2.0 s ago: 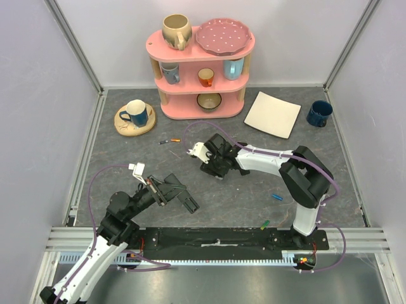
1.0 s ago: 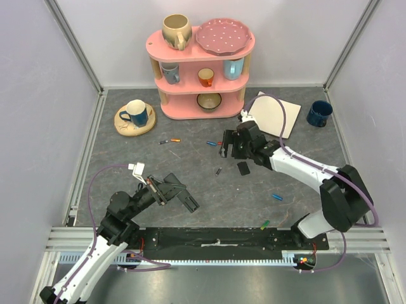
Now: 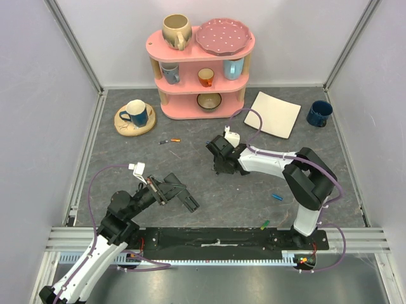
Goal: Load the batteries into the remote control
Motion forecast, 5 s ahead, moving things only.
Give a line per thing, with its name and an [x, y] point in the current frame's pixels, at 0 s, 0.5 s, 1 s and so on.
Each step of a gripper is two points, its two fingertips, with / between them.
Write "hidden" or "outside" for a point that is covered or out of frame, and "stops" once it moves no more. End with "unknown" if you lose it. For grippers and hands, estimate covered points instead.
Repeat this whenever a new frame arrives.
black remote control: [181, 193] [181, 193] [181, 193] [182, 192] [186, 186] [194, 181] [202, 177] [204, 174] stops
black battery: [218, 172] [218, 172] [219, 172] [222, 172] [223, 170] [220, 172] [216, 173] [212, 177] [209, 181] stops
robot's left gripper: [184, 185]/[185, 185] [184, 185]/[185, 185] [184, 185]/[185, 185] [184, 185]/[185, 185] [188, 179]/[189, 179] [196, 174]/[197, 174] [206, 170]/[206, 169] [206, 167]/[207, 166] stops
robot's right gripper: [216, 168]/[224, 169] [218, 169]/[224, 169] [220, 168]/[223, 168] [222, 168]/[222, 168] [221, 157]/[221, 157] [215, 168]/[215, 168] [211, 168]/[212, 168] [208, 173]/[208, 173] [206, 176]/[206, 176] stops

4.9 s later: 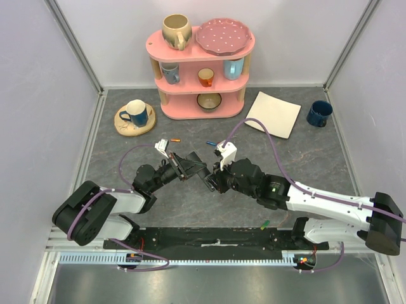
robot's right gripper: [206, 178]/[206, 178] [204, 180]/[205, 180] [204, 180]/[205, 180] [205, 178]/[206, 178] [205, 178]/[206, 178] [203, 180]/[206, 178] [201, 180]/[206, 177] [202, 179]/[208, 175] [200, 176]/[209, 171] [206, 167]/[219, 160] [212, 167]/[226, 164]

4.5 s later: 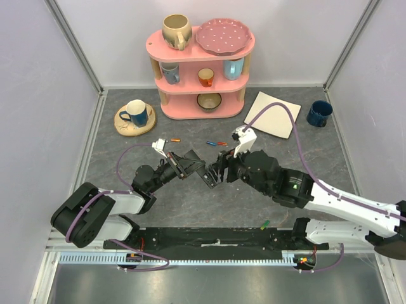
robot's right gripper: [207, 165]/[221, 159] [212, 167]/[226, 165] [205, 170]/[215, 169] [203, 171]/[213, 170] [204, 171]/[213, 172] [204, 172]/[213, 172] [205, 169]/[215, 169] [207, 163]/[215, 165] [207, 165]/[215, 168] stops

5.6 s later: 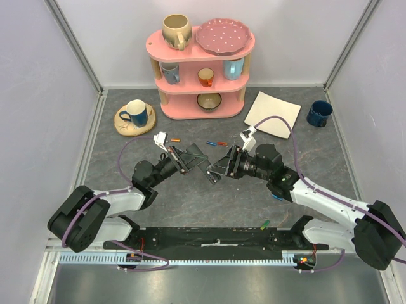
robot's right gripper: [208, 169]/[214, 171] [207, 169]/[214, 171] [207, 169]/[213, 170] [207, 170]/[212, 171] [207, 171]/[211, 172] [206, 172]/[212, 173] [204, 170]/[212, 171] [212, 164]/[220, 163] [213, 170]/[219, 169] stops

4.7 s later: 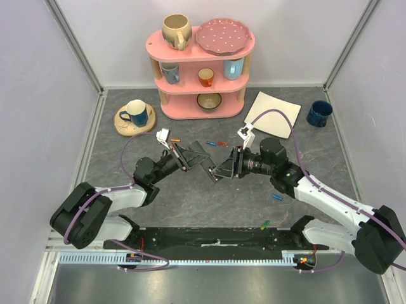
black remote control: [206, 162] [206, 162] [205, 163] [202, 169] [196, 179] [192, 181] [188, 182] [185, 184] stops
black battery: [213, 174] [213, 173] [212, 174] [209, 180] [203, 190] [200, 192] [196, 194] stops
robot's left gripper: [209, 154]/[209, 154] [210, 153]/[210, 153] [209, 154]/[209, 154] [204, 162]/[204, 161] [200, 170]/[200, 170] [189, 172]/[189, 173] stops
robot's right gripper: [212, 172]/[217, 170] [212, 172]/[217, 170] [211, 166]/[219, 163] [245, 157]/[262, 155] [259, 179]/[274, 179] [236, 158]/[250, 156] [224, 146]/[235, 142] [220, 142]/[230, 139] [220, 142]/[226, 140] [223, 142]/[224, 141] [227, 145]/[227, 145]

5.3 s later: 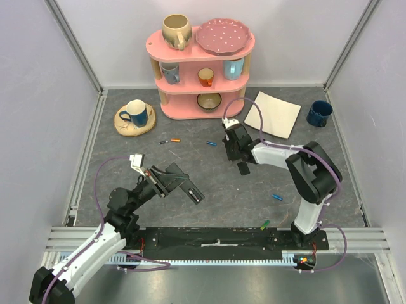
robot's left gripper: [188, 175]/[188, 175] [186, 176]/[186, 176] [181, 179]/[181, 180] stops
robot's right gripper: [229, 155]/[230, 155] [218, 173]/[218, 173] [218, 169]/[218, 168] [216, 170]/[218, 165] [212, 151]/[229, 144] [215, 166]/[232, 168] [214, 163]/[230, 166] [215, 166]/[229, 169] [216, 168]/[227, 170] [218, 168]/[226, 170] [219, 168]/[227, 166]

